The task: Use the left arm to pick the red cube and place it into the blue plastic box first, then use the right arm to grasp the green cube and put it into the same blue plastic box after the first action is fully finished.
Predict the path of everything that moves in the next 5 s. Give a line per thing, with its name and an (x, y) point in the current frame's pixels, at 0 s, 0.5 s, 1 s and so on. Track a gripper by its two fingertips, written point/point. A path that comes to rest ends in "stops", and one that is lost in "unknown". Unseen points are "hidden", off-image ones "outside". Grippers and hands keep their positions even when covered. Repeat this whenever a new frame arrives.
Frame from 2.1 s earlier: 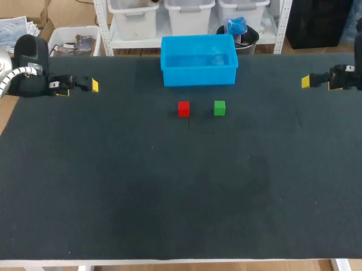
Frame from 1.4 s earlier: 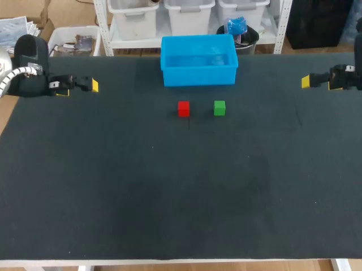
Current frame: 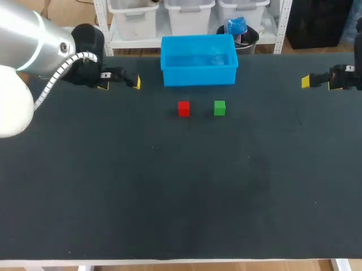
robot's left gripper: (107, 87)/(136, 87) (107, 89)/(136, 88) (136, 86)/(168, 86) (144, 80)/(177, 82) (151, 83)/(184, 83) (164, 90)/(196, 88) (163, 101)/(194, 98) (168, 110)/(198, 106) (167, 112)/(197, 110) (167, 113)/(196, 111) (170, 114)/(191, 112)

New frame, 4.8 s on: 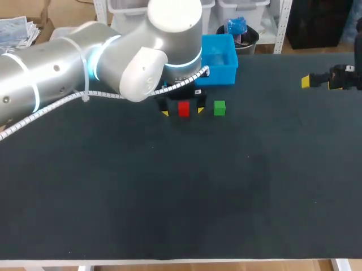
red cube: (184, 109) (183, 109) (181, 91) (175, 73) (164, 61) (156, 53) (161, 48) (173, 38) (177, 40) (181, 45) (178, 64)
robot's left gripper: (167, 114)/(196, 111) (177, 114)/(187, 113) (178, 101)/(188, 101) (168, 79)/(179, 78) (160, 61)/(170, 62) (151, 54)/(161, 56) (156, 50)/(165, 52) (168, 40)/(176, 42) (173, 38)/(182, 40) (176, 48)/(184, 49) (172, 48)/(191, 52)

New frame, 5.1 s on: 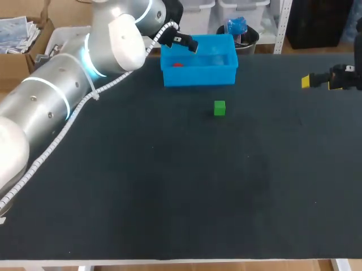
robot's left gripper: (171, 46)/(193, 52) (166, 31)/(190, 37) (150, 29)/(172, 38) (136, 45)/(161, 54) (113, 68)/(138, 78) (105, 79)/(127, 92) stops
robot's right gripper: (302, 85)/(328, 86) (302, 85)/(328, 86) (302, 85)/(328, 86) (302, 85)/(328, 86) (302, 85)/(328, 86) (302, 85)/(328, 86) (289, 76)/(317, 78) (252, 72)/(281, 73) (252, 72)/(281, 73) (232, 87)/(263, 85) (220, 91)/(251, 85)

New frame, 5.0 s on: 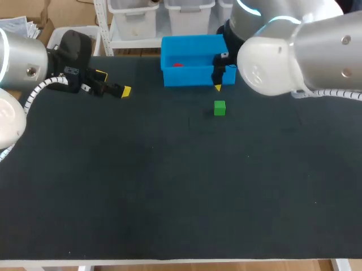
green cube: (219, 108) (219, 108) (219, 108) (219, 108) (219, 108) (221, 104) (223, 97) (226, 90) (231, 64) (227, 51) (225, 50)
robot's right gripper: (220, 91)/(251, 85) (220, 97)/(252, 92) (209, 96)/(241, 93) (207, 100)/(237, 97) (206, 111)/(236, 109) (207, 113)/(236, 111) (215, 113)/(227, 112) (218, 105)/(228, 104) (224, 71)/(235, 70) (220, 56)/(232, 56) (217, 53)/(228, 53)

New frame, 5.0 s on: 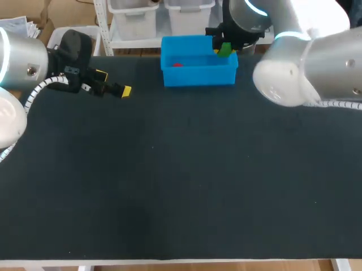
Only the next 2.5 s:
green cube: (225, 50) (224, 48) (223, 47) (219, 41) (217, 43) (214, 51)
robot's right gripper: (217, 53)/(228, 53) (217, 55)/(228, 55) (215, 53)/(226, 53) (211, 45)/(221, 45) (210, 47)/(219, 48) (207, 56)/(216, 56)

